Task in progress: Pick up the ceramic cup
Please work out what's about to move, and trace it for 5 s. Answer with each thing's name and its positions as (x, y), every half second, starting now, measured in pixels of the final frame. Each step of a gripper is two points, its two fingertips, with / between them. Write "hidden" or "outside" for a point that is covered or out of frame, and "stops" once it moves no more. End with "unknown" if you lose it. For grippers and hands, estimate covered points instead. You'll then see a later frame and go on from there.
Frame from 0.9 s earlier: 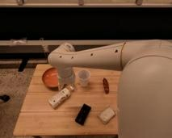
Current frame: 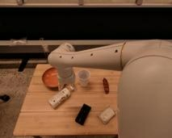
robot's right gripper: (61, 90)/(78, 89) (61, 90)/(78, 89) (61, 90)/(78, 89) (61, 90)/(78, 89) (66, 83)/(82, 82) (76, 70)/(90, 71) (82, 70)/(96, 71) (83, 76)/(97, 78) (85, 79)/(96, 82) (89, 79)/(91, 80) (89, 72)/(90, 72)

